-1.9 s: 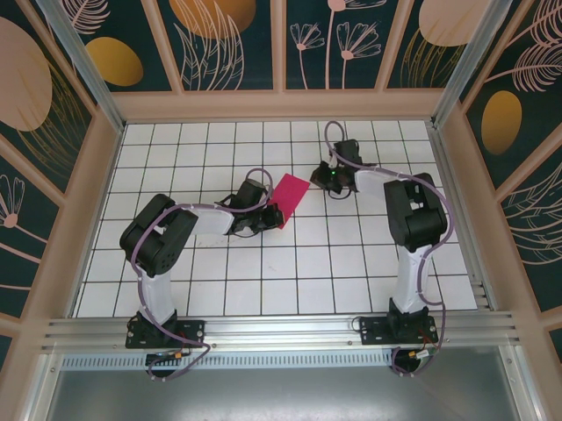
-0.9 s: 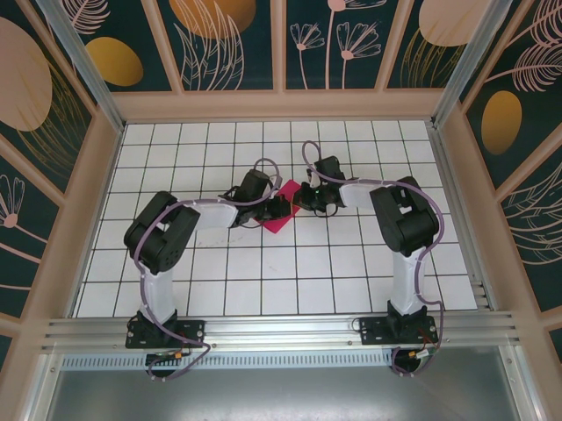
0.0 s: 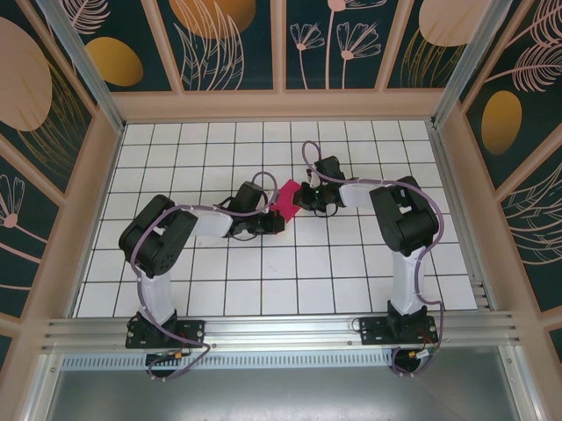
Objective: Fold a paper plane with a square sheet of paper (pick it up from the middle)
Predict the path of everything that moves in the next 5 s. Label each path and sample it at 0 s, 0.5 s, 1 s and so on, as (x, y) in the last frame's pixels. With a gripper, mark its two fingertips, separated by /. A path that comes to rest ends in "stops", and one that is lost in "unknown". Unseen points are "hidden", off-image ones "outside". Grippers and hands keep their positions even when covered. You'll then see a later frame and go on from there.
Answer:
folded pink paper: (282, 206) (282, 206) (281, 206) (281, 206) (285, 211) (289, 214) (292, 215) (292, 215) (293, 215) (293, 215) (279, 211)
robot's left gripper: (284, 227)/(285, 227) (280, 232)/(281, 232) (269, 233)/(270, 233) (236, 206)/(244, 202) (220, 211)/(242, 202) (225, 212)/(248, 203) (252, 215)/(272, 209) (267, 228)/(284, 218) (275, 231)/(290, 221) (280, 229)/(284, 226) (267, 226)/(267, 226)
robot's right gripper: (294, 203)/(294, 203) (294, 203)/(294, 203) (294, 202)/(294, 202) (277, 192)/(277, 192) (268, 205)/(268, 205) (284, 207)/(293, 207) (294, 211)/(302, 214) (298, 215)/(304, 218) (298, 214)/(304, 218) (298, 211)/(304, 214) (294, 200)/(300, 203)

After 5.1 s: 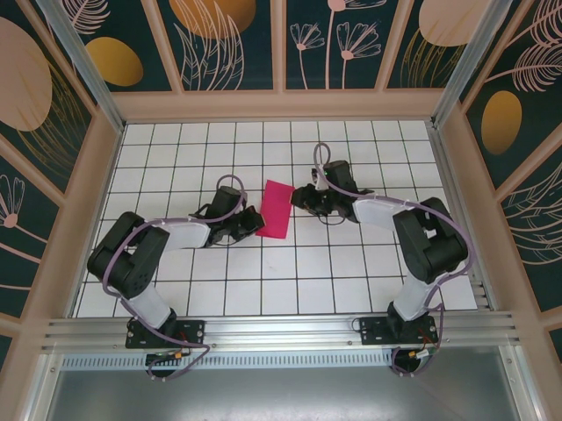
robot's left gripper: (263, 224)/(264, 224) (260, 226)/(261, 226) (263, 225)/(264, 224) (265, 223)/(270, 220) (271, 218)/(279, 213) (272, 215)/(277, 211) (273, 213)/(277, 211) (274, 214)/(277, 211) (278, 212)/(281, 210) stops
robot's right gripper: (290, 200)/(296, 203) (278, 212)/(280, 213) (280, 218)/(281, 219) (281, 219)/(282, 219) (284, 217)/(285, 218) (285, 206)/(289, 208) (282, 211)/(286, 213) (284, 213)/(285, 214) (287, 212)/(287, 212) (288, 211)/(289, 211) (291, 214)/(291, 214)

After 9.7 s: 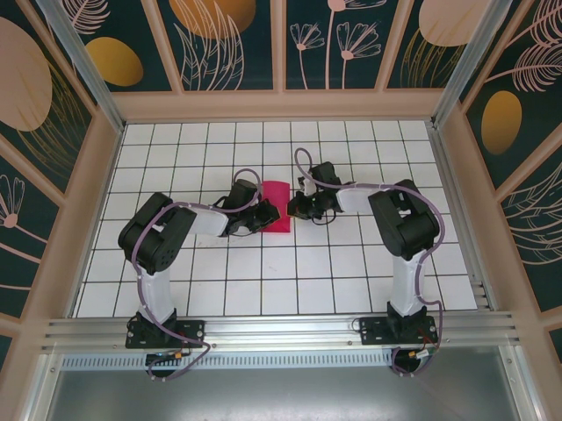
robot's left gripper: (277, 217)/(278, 216) (276, 216)/(278, 215) (272, 207)/(273, 205) stops
robot's right gripper: (287, 213)/(288, 213) (286, 212)/(287, 213) (286, 212)/(287, 213) (285, 212)/(285, 212) (281, 220)/(282, 221) (283, 227)/(284, 227) stops

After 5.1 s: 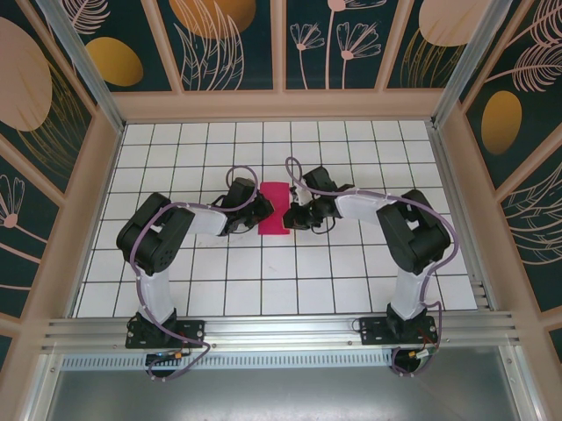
robot's left gripper: (269, 210)/(271, 209) (269, 210)/(271, 209) (271, 210)/(274, 209) (283, 215)/(283, 215) (281, 220)/(282, 219) (274, 214)/(274, 214) (257, 199)/(258, 199) (261, 189)/(262, 189) (276, 207)/(276, 206) (275, 210)/(275, 210) (273, 212)/(273, 211)

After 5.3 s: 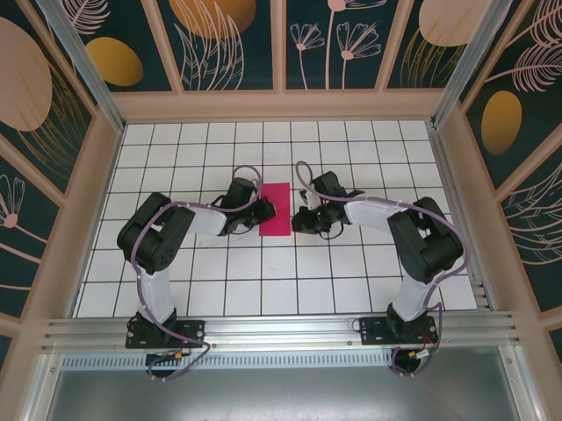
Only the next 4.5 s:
folded pink paper: (275, 209) (275, 209) (275, 209) (275, 209) (277, 209) (278, 210) (278, 208) (266, 190) (241, 165) (227, 173)
robot's left gripper: (273, 212)/(274, 211) (266, 203)/(273, 199) (265, 213)/(271, 209) (269, 215)/(274, 210) (270, 213)/(276, 209) (271, 211)/(277, 207) (275, 209)/(277, 208) (269, 193)/(269, 193) (242, 161)/(243, 161) (243, 179)/(244, 180)
robot's right gripper: (293, 229)/(295, 229) (288, 203)/(296, 205) (284, 208)/(290, 210) (289, 210)/(290, 210) (292, 212)/(293, 213) (293, 212)/(294, 212) (292, 210)/(296, 212) (319, 179)/(336, 188) (337, 182)/(358, 193) (351, 180)/(372, 193)

